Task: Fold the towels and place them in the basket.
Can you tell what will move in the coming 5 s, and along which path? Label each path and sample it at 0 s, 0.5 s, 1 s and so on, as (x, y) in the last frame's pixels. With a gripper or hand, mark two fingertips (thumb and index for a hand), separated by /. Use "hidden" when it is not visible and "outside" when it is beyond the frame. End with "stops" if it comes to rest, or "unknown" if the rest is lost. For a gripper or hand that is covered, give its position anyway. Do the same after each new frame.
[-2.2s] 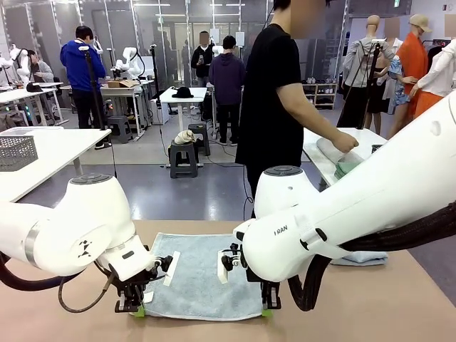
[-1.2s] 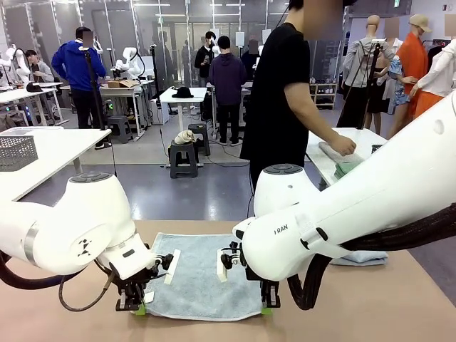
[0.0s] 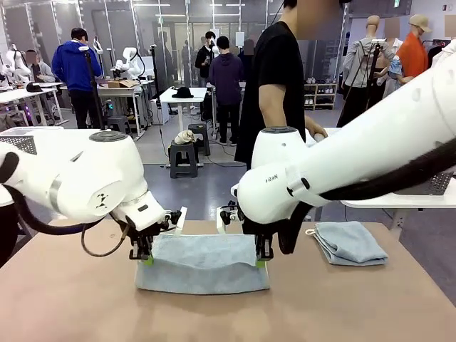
light blue towel: (203, 264) (204, 256) (204, 252) stops
gray towel: (331, 146) hidden hidden hidden hidden (337, 152) (335, 152) hidden hidden hidden (362, 170)
hand on the left: outside (297, 190)/(292, 197) (294, 194)/(289, 202) (295, 194)/(290, 201) (311, 180)/(306, 187) outside (345, 153)/(338, 159) outside outside outside (373, 174)/(368, 180)
robot's left gripper: (149, 264)/(150, 263) (154, 245)/(154, 244) (161, 231)/(162, 230) (162, 232)/(162, 230) (159, 232)/(161, 222) (162, 209)/(163, 199) (130, 168)/(132, 158) (86, 172)/(90, 162) (64, 189)/(70, 181) (57, 193)/(65, 186) (58, 194)/(66, 187)
robot's right gripper: (259, 265)/(259, 266) (259, 245)/(259, 245) (256, 230)/(256, 230) (255, 233)/(255, 235) (254, 226)/(255, 236) (257, 205)/(257, 214) (261, 181)/(253, 187) (287, 197)/(274, 198) (283, 215)/(268, 211) (277, 215)/(262, 209) (275, 216)/(261, 210)

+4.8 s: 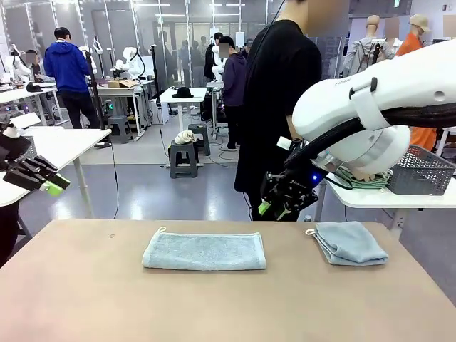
dark gray plastic basket: (413, 170) (413, 170) (413, 170) (413, 170) (413, 170) (413, 170) (394, 162) (376, 154) (358, 146) stops
hand on the left: (373, 174)/(368, 180) outside outside outside outside outside outside outside outside outside (381, 112)/(381, 119)
robot's left gripper: (60, 194)/(68, 187) (58, 194)/(66, 187) (58, 194)/(66, 187) (58, 194)/(66, 187) (55, 195)/(66, 185) (44, 200)/(62, 186) stops
robot's right gripper: (275, 216)/(261, 210) (275, 216)/(261, 210) (276, 213)/(262, 207) (272, 232)/(258, 226) (267, 241)/(254, 235) (266, 244)/(253, 238) (268, 248)/(253, 241) (270, 250)/(251, 242) (267, 251)/(249, 244) (267, 252)/(248, 246) (261, 253)/(251, 251)

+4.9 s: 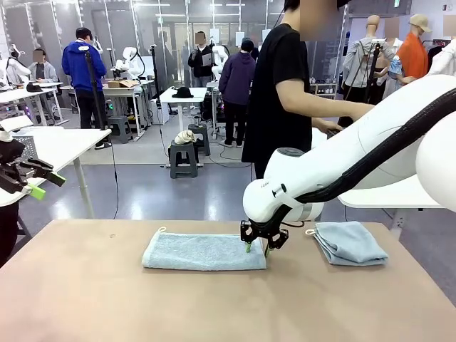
light blue towel: (204, 252) (212, 252) (220, 253) (227, 253) (231, 253) (218, 252) (210, 250) (206, 250) stops
hand on the left: (383, 110)/(383, 118) (374, 117)/(374, 124) (365, 123)/(364, 130) (358, 128)/(357, 135) outside (294, 194)/(289, 202) outside outside outside outside (189, 184)/(187, 190)
robot's right gripper: (262, 253)/(249, 250) (256, 252)/(255, 252) (258, 252)/(256, 252) (281, 249)/(280, 249) (281, 236)/(279, 235) (249, 220)/(247, 220) (209, 225)/(207, 225) (194, 225)/(192, 225) (194, 230)/(182, 227) (200, 227)/(182, 222) (235, 228)/(213, 223)

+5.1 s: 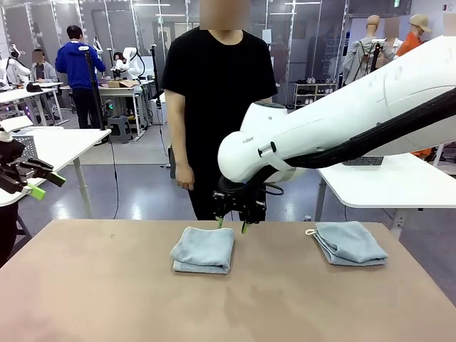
light blue towel: (203, 250) (203, 250) (203, 250) (203, 250) (203, 250) (203, 250) (203, 250) (203, 250) (202, 251) (213, 249) (231, 245)
hand on the left: (193, 185)/(191, 190) (220, 182)/(218, 189) (212, 181)/(209, 187) (201, 185)/(198, 191) (191, 188)/(189, 194) (188, 192)/(186, 198) (185, 193)/(182, 199) (190, 192)/(187, 198) (196, 191)/(194, 198) stops
robot's right gripper: (240, 230)/(218, 224) (246, 235)/(224, 229) (245, 234)/(224, 228) (245, 234)/(223, 229) (242, 246)/(221, 240) (244, 247)/(224, 241) (240, 248)/(220, 241) (231, 245)/(222, 242) (225, 244)/(224, 243) stops

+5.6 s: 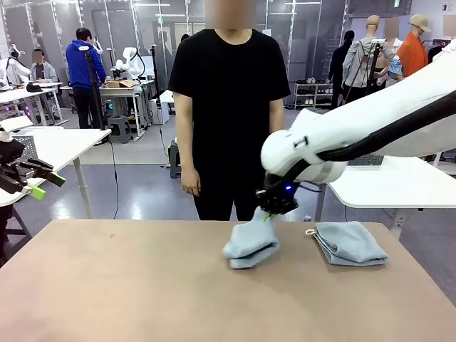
light blue towel: (252, 240) (284, 232) (316, 225) (333, 219) (333, 220) (335, 221) (341, 224) (347, 229) (349, 233) stops
hand on the left: (200, 189)/(197, 196) (196, 191)/(193, 197) (191, 193)/(188, 199) (187, 196)/(185, 202) (183, 197)/(180, 204) (181, 198)/(178, 205) (187, 198)/(185, 204) (203, 196)/(200, 203) (215, 195)/(213, 202) (224, 194)/(222, 200) (231, 193)/(228, 200)
hand on the right: outside outside (258, 187)/(259, 192) (255, 187)/(256, 192) (252, 186)/(253, 192) (252, 187)/(253, 192) (258, 189)/(259, 194) (271, 192)/(273, 198) (286, 195)/(287, 202) (294, 197)/(295, 203) (299, 198)/(300, 204)
robot's right gripper: (268, 219)/(266, 219) (307, 209)/(305, 209) (326, 202)/(324, 202) (336, 195)/(335, 195) (338, 195)/(336, 195) (338, 196)/(336, 195) (355, 203)/(353, 203) (360, 216)/(359, 216) (363, 223)/(359, 221) (374, 217)/(358, 212) (405, 175)/(386, 172)

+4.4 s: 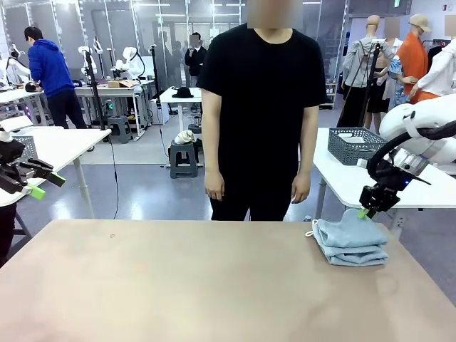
light blue towel: (350, 234) (350, 235) (351, 236) (351, 236) (351, 236) (351, 236) (348, 235) (337, 204) (345, 156) (363, 121) (360, 133)
light blue towel: (349, 244) (349, 244) (349, 244) (349, 244) (349, 244) (349, 244) (348, 244) (338, 212) (346, 163) (363, 128) (360, 139)
hand on the left: (223, 194)/(220, 200) (230, 193)/(227, 200) (235, 193)/(232, 200) (232, 194)/(228, 202) (231, 203)/(228, 211) (223, 217)/(219, 225) (209, 219)/(204, 227) (225, 223)/(220, 231) (265, 214)/(259, 221) (302, 199)/(295, 206) (304, 197)/(297, 204)
hand on the right: (293, 197)/(294, 203) (298, 198)/(299, 204) (302, 199)/(303, 205) (301, 200)/(302, 206) (301, 201)/(302, 207) (330, 201)/(333, 207) (355, 217)/(369, 220) (338, 195)/(351, 193) (333, 151)/(344, 146) (342, 124)/(353, 117) (347, 128)/(356, 122)
robot's right gripper: (370, 219)/(358, 216) (394, 188)/(377, 185) (433, 131)/(407, 128) stops

